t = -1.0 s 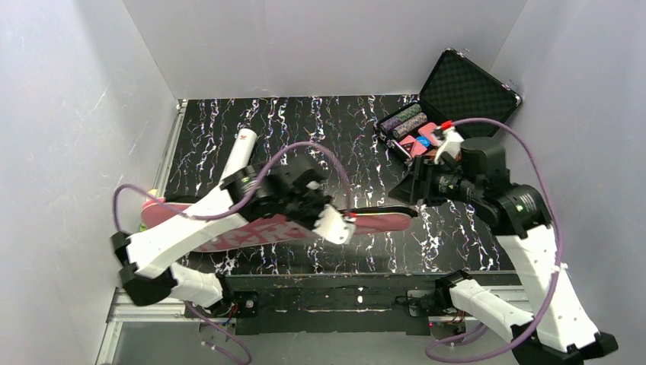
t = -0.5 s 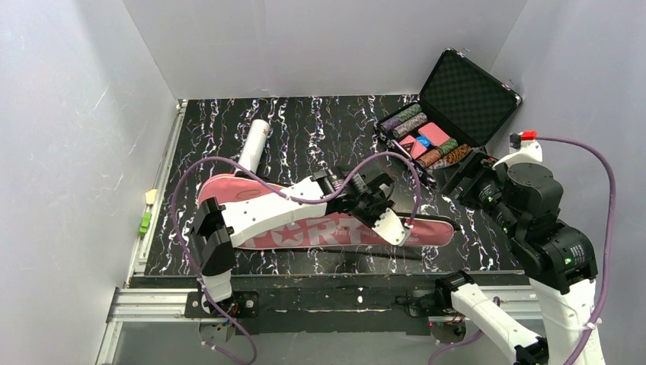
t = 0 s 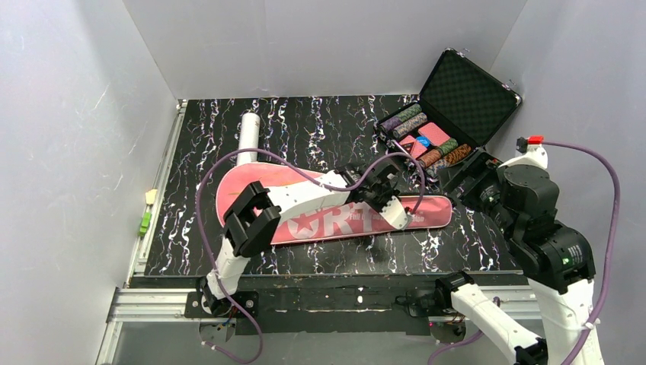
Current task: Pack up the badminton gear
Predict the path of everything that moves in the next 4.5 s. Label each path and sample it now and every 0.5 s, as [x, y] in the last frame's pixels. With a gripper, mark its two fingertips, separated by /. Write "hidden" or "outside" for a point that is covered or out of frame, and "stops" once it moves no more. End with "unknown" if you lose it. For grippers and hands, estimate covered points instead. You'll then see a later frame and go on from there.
pink racket bag: [323, 209] [286, 200] [281, 199] [281, 199] [282, 199] [289, 199] [299, 199] stops
white shuttlecock tube: [248, 139] [234, 138] [232, 138] [232, 138] [232, 138] [235, 138] stops
robot's left gripper: [381, 191]/[380, 193] [344, 157]/[334, 175] [325, 112]/[326, 144] [197, 115]/[227, 126] [196, 176]/[222, 171] [206, 176]/[233, 175] [224, 170]/[251, 174] stops
robot's right gripper: [440, 169]/[465, 182] [421, 169]/[445, 182] [417, 167]/[442, 180] [397, 155]/[424, 163] [425, 169]/[450, 180] [437, 173]/[462, 184] [438, 175]/[464, 184] [434, 181]/[460, 188] [436, 173]/[461, 179] [435, 173]/[461, 179]

